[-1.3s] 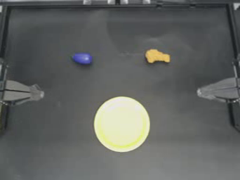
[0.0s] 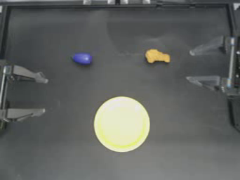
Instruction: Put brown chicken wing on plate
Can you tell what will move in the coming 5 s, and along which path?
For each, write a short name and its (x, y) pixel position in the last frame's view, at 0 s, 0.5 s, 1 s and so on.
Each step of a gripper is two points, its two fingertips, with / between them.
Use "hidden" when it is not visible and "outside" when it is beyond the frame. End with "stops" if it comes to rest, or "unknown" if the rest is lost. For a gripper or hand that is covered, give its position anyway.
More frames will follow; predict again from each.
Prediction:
brown chicken wing: (157, 56) (157, 56) (157, 56) (157, 56) (157, 56) (157, 56) (157, 57) (151, 64) (144, 75) (136, 86) (128, 111)
left gripper: (48, 81)/(45, 110) (49, 82)/(47, 110) (49, 82)/(47, 110) (50, 82)/(48, 110) (52, 82)/(50, 110) (53, 80)/(52, 108) stops
right gripper: (190, 53)/(187, 78) (179, 39)/(175, 63) (168, 38)/(165, 59) (158, 38)/(156, 58) (155, 42)/(154, 60) (154, 46)/(153, 63) (154, 50)/(152, 64) (149, 59)/(148, 71) (142, 70)/(141, 82) (135, 81)/(134, 93) (126, 106)/(127, 117)

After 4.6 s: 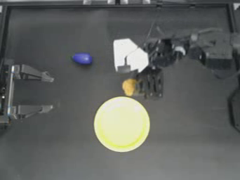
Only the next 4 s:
brown chicken wing: (135, 87) (127, 112) (122, 119) stops
right gripper: (134, 82)/(133, 94) (125, 107)/(127, 118) (120, 113)/(122, 124) (119, 113)/(121, 124) (119, 112)/(121, 127) (117, 108)/(120, 131) (115, 105)/(118, 129) (119, 96)/(121, 120) (122, 90)/(123, 114)

